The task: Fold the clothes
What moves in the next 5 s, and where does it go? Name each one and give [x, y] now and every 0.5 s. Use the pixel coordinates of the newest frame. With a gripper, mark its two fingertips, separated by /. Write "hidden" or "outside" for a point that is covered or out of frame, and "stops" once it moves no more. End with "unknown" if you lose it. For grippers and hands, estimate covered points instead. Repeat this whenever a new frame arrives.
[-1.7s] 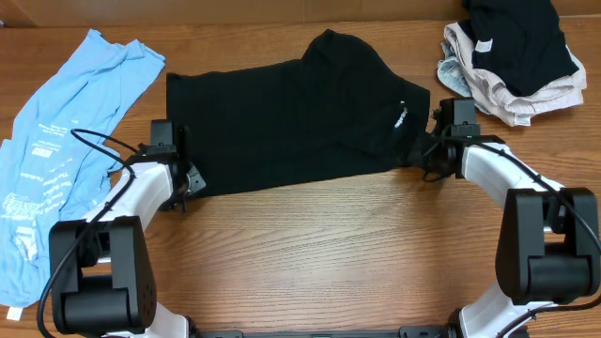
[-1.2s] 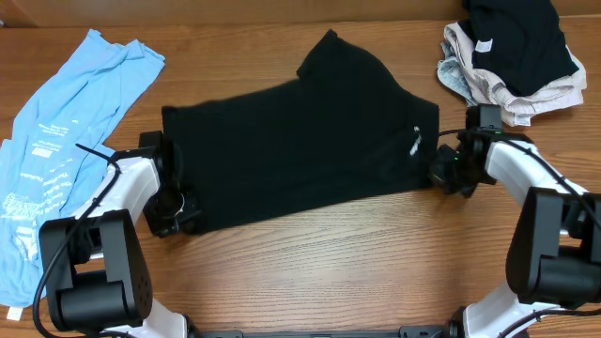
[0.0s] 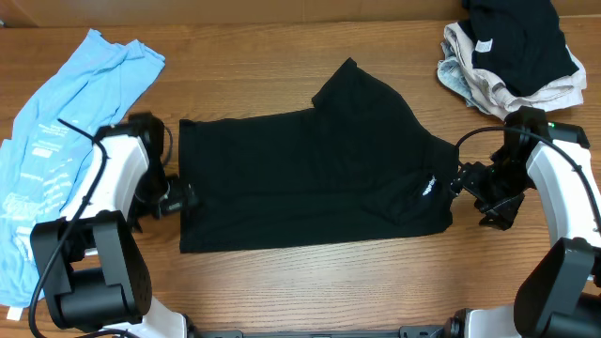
robot's left gripper: [142, 228]/[187, 210] [151, 135]/[196, 125] [162, 117]/[202, 111] [177, 127]/[202, 126] [193, 129]/[194, 129] [195, 132]/[195, 132] stops
robot's right gripper: [448, 200]/[479, 222] [424, 110]/[461, 116] [406, 76]/[439, 79] [396, 78]/[426, 80] [397, 62]/[421, 64] [366, 74]/[388, 75] [368, 89]/[390, 88] [375, 84]/[394, 83] [387, 92]/[387, 92] [396, 113]/[418, 117] [389, 71]/[412, 72]

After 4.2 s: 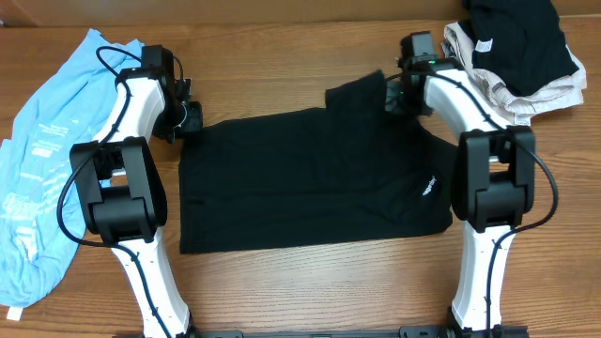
black T-shirt: [317, 172] [318, 172] [318, 173] [318, 172] [316, 169] [306, 163] [305, 169] [307, 179] [309, 187] stops
robot's left gripper: [191, 134]/[191, 134] [191, 134]/[191, 134] [191, 134]/[191, 134] [191, 134]/[191, 134] [185, 134]/[185, 134] [162, 114]/[162, 114] [160, 132]/[161, 132] [160, 147]/[160, 147] [160, 156]/[161, 156] [170, 187]/[170, 187] [152, 184]/[187, 180]
robot's right gripper: [399, 110]/[399, 110] [393, 97]/[417, 101] [386, 73]/[405, 73] [377, 80]/[392, 81] [385, 56]/[385, 56] [398, 59]/[398, 59] [411, 79]/[412, 79] [420, 116]/[420, 116] [428, 157]/[428, 157] [430, 186]/[430, 186] [428, 177]/[460, 186]

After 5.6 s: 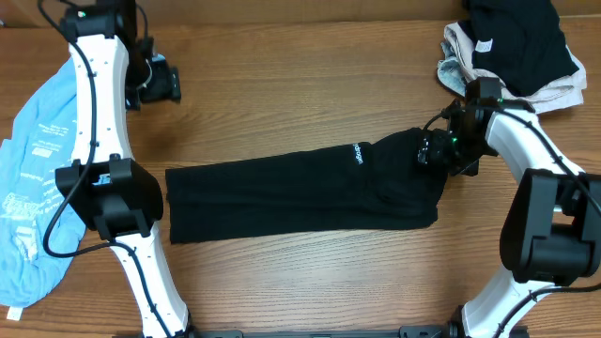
black T-shirt: [309, 191] [309, 191] [310, 191] [310, 191] [310, 191] [311, 191] [312, 192] [293, 186] [294, 185] [305, 186] [311, 187]
robot's left gripper: [141, 106]/[178, 98] [140, 96]/[177, 89] [174, 140]/[201, 132] [142, 161]/[190, 149] [154, 213]/[195, 196] [160, 212]/[192, 202] [183, 211]/[184, 210] [143, 177]/[143, 177] [190, 151]/[191, 151] [231, 163]/[231, 163] [255, 176]/[255, 176]
robot's right gripper: [414, 160]/[445, 169] [413, 161]/[446, 171] [418, 161]/[451, 173] [418, 163]/[451, 175] [419, 165]/[450, 177] [420, 167]/[450, 178] [421, 169]/[449, 180] [414, 170]/[436, 180] [391, 173]/[413, 180] stops

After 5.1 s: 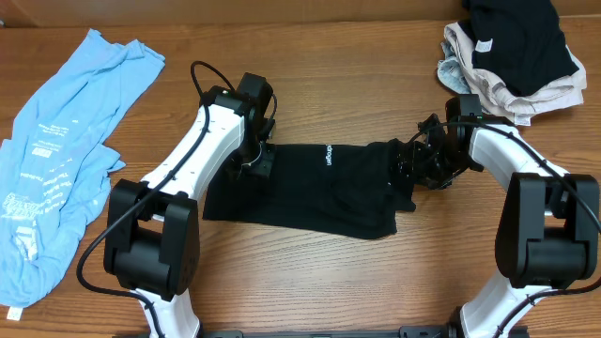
black T-shirt: [312, 187] [313, 187] [314, 187] [314, 187] [314, 187] [314, 187] [314, 187] [316, 187] [323, 189] stops
robot's left gripper: [256, 177]/[256, 177] [259, 162]/[276, 164] [241, 162]/[265, 165] [238, 154]/[257, 159] [240, 170]/[254, 175] [245, 172]/[245, 172] [270, 178]/[275, 180] [292, 183]/[318, 196] [260, 140]/[295, 150] [255, 139]/[292, 150] [254, 140]/[292, 151]
robot's right gripper: [390, 172]/[412, 180] [390, 172]/[412, 180] [390, 172]/[412, 180] [390, 172]/[412, 180] [389, 171]/[412, 180] [389, 171]/[412, 180] [387, 170]/[412, 180] [388, 170]/[413, 181] [416, 180]/[441, 198] [417, 184]/[445, 200] [413, 187]/[443, 204]

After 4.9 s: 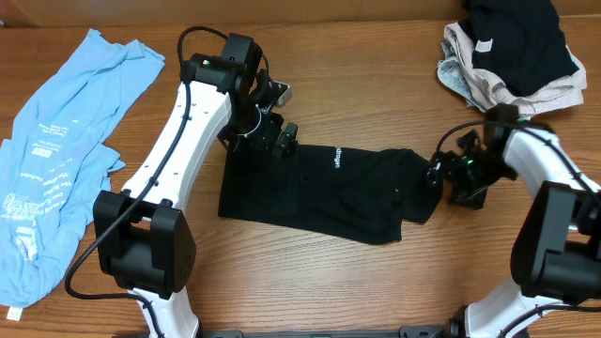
black T-shirt: [327, 191] [326, 190] [327, 187] [357, 180] [347, 177] [320, 182] [316, 190] [304, 188] [304, 188] [304, 188] [310, 184]
robot's left gripper: [254, 140]/[292, 151] [254, 141]/[292, 152] [246, 139]/[286, 152] [208, 130]/[250, 137] [171, 126]/[215, 124] [168, 122]/[211, 120] [167, 120]/[211, 118] [166, 118]/[209, 117] [175, 122]/[217, 119] [219, 145]/[259, 148] [189, 128]/[231, 123]
robot's right gripper: [418, 184]/[448, 201] [399, 185]/[421, 200] [412, 195]/[413, 195] [449, 159]/[449, 159] [389, 151]/[389, 151] [307, 170]/[307, 170] [281, 194]/[282, 194] [250, 203]/[273, 191] [290, 166]/[332, 159] [340, 156]/[382, 159] [329, 202]/[366, 199]

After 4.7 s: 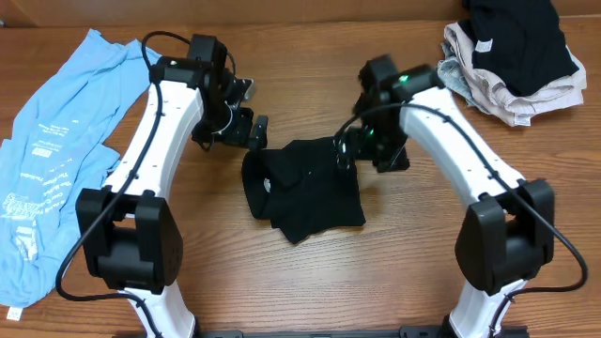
black T-shirt: [304, 188] [314, 181] [331, 163] [349, 143] [350, 143] [357, 144] [384, 144] [390, 145] [396, 146] [388, 140] [375, 130]
robot's left gripper: [221, 136]/[262, 140] [184, 128]/[226, 122] stops
robot's right gripper: [336, 175]/[376, 175] [336, 206]/[374, 203] [367, 145]/[408, 148] [360, 107]/[400, 114] [323, 170]/[360, 168] [335, 182]/[371, 178] [394, 159]/[433, 164] [404, 131]/[443, 155] [406, 170]/[438, 200] [386, 147]/[411, 168] [385, 161]/[385, 162]

